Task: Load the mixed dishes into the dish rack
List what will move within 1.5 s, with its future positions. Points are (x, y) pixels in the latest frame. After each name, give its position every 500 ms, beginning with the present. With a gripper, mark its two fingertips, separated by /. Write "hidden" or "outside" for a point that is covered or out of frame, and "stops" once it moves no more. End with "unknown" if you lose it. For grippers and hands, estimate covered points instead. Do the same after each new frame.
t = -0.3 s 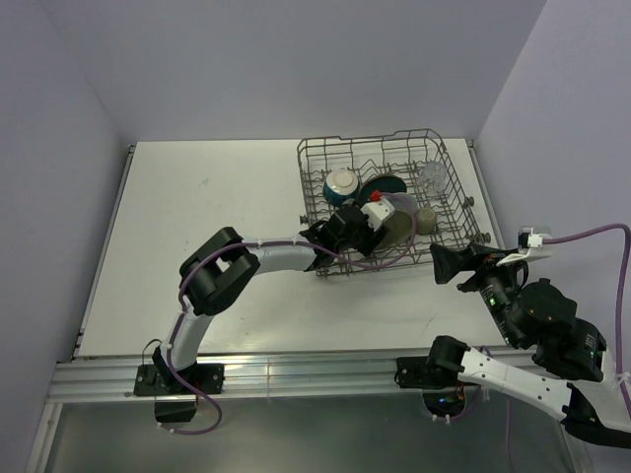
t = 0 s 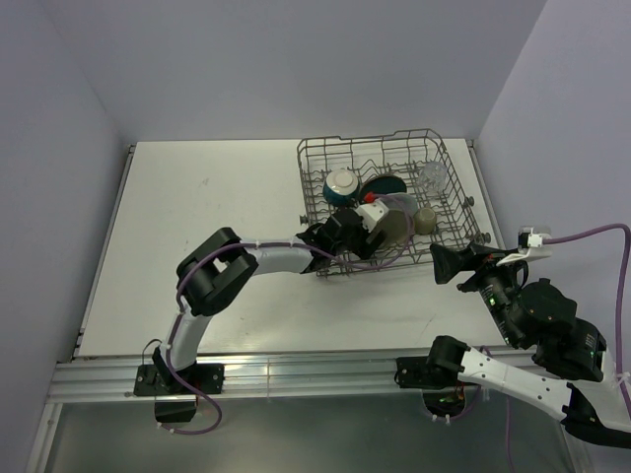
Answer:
robot's left gripper: (353, 220)/(375, 242) (340, 211)/(365, 232) (290, 203)/(323, 206) (248, 252)/(268, 251)
robot's right gripper: (430, 241)/(466, 241) (419, 239)/(457, 239) (401, 242)/(439, 248) (396, 263)/(432, 274)

